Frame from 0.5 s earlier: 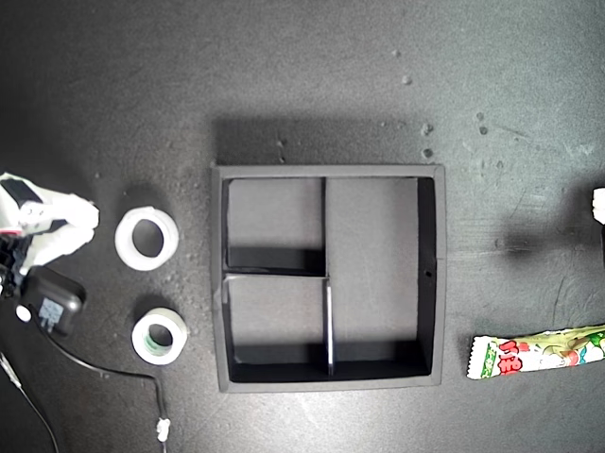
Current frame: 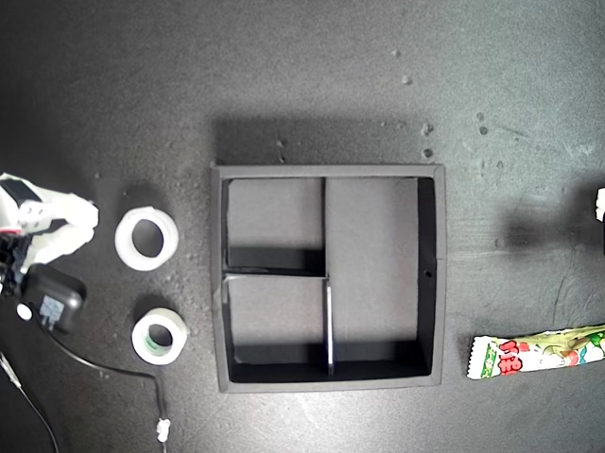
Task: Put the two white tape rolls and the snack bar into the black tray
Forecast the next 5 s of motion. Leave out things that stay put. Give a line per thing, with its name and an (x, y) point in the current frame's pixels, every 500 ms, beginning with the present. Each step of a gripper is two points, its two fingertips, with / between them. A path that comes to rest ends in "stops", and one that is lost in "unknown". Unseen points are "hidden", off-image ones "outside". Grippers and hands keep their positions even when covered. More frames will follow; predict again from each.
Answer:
large white tape roll: (147, 239) (147, 239) (148, 239) (149, 239) (149, 239) (147, 238) (150, 237) (216, 240) (268, 254) hidden (266, 209)
wrapped snack bar: (560, 349) (560, 349) (560, 349) (560, 349) (560, 349) (560, 349) (559, 348) (557, 345) (550, 345) (520, 307) (486, 291)
robot's left gripper: (86, 231)/(86, 231) (86, 231)/(86, 231) (87, 232)/(87, 231) (126, 264)/(129, 259) (139, 280)/(155, 262) (127, 269)/(145, 253) (130, 242)/(133, 238) (183, 239)/(185, 237) (250, 274)/(252, 272) (250, 237)/(253, 235) (246, 242)/(268, 224)
robot's right gripper: outside outside outside (573, 213)/(573, 213) (541, 233)/(541, 233) (568, 265)/(577, 245) (528, 387)/(504, 346) (562, 372)/(557, 333) (542, 343)/(542, 341) (501, 316)/(501, 313) (487, 290)/(487, 288)

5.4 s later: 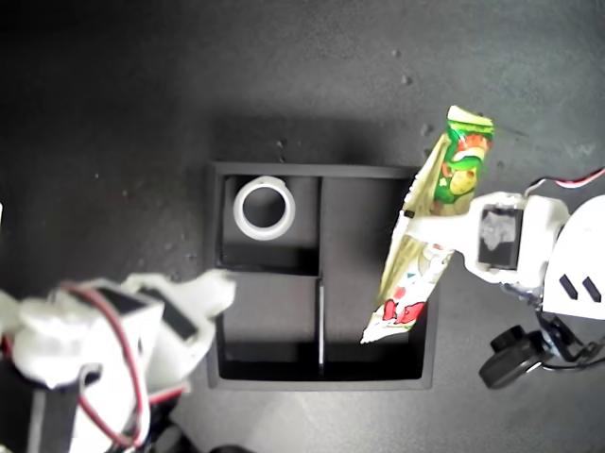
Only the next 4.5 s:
small white tape roll: hidden hidden (154, 328) (154, 325) (149, 333) (237, 344) (271, 335) (281, 326) stops
wrapped snack bar: (428, 226) (399, 242) (371, 257) (365, 260) stops
robot's left gripper: (190, 328)/(208, 303) (152, 384)/(162, 367) (146, 368)/(155, 353) (145, 358)/(155, 342) (155, 336)/(156, 333) (216, 362)/(219, 360) (265, 367)/(276, 356) (156, 356)/(157, 354) (77, 271)/(77, 271) (83, 259)/(83, 259)
robot's right gripper: (419, 235)/(417, 234) (411, 258)/(385, 256) (427, 339)/(396, 337) (471, 321)/(444, 307) (552, 328)/(552, 327) outside (581, 277)/(580, 277) (577, 271)/(577, 271) (593, 253)/(593, 253) (599, 246)/(599, 246)

